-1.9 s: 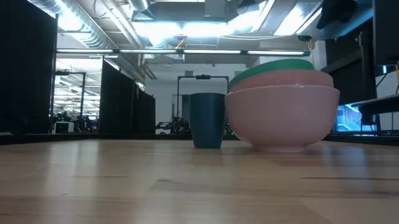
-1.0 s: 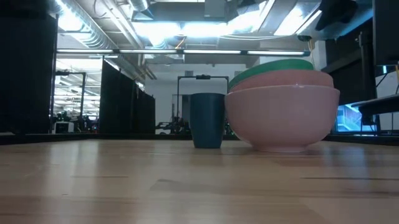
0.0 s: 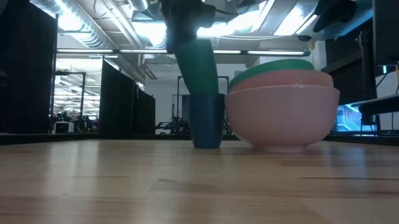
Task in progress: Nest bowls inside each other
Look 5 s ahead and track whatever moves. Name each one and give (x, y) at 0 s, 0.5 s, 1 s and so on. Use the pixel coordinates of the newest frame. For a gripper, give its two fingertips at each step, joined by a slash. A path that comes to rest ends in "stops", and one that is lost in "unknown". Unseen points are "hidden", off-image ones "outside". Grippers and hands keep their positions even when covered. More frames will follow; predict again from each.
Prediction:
dark blue cup: (207, 120) (183, 119) (180, 118) stops
green cup: (198, 69) (184, 100) (180, 91) (180, 97) stops
robot's left gripper: (194, 68)/(194, 68) (184, 94)/(184, 94) (183, 88)/(183, 88) (183, 88)/(183, 87) (180, 66)/(180, 65) outside outside outside outside outside outside
robot's right gripper: (316, 14)/(314, 29) (319, 16)/(317, 31) (320, 17)/(318, 32) (322, 18)/(320, 32) (322, 19)/(320, 32) (334, 9)/(334, 9) (356, 6)/(356, 6) outside outside (329, 2)/(329, 2) (323, 36)/(322, 36)

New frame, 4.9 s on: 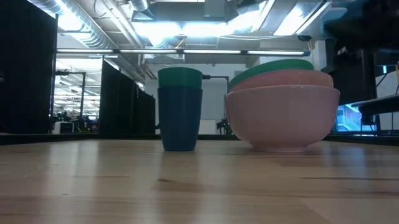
robot's left gripper: outside outside outside outside (123, 18)/(123, 18) (105, 16)/(105, 16) (101, 35)/(101, 35) (100, 51)/(100, 51) stops
robot's right gripper: (324, 28)/(324, 28) (312, 53)/(312, 53) (308, 63)/(308, 63) stops

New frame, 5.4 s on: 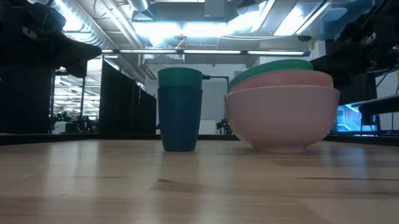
robot's right gripper: (308, 65)/(308, 65) (315, 53)/(314, 53) (321, 46)/(320, 46) (316, 49)/(316, 49) stops

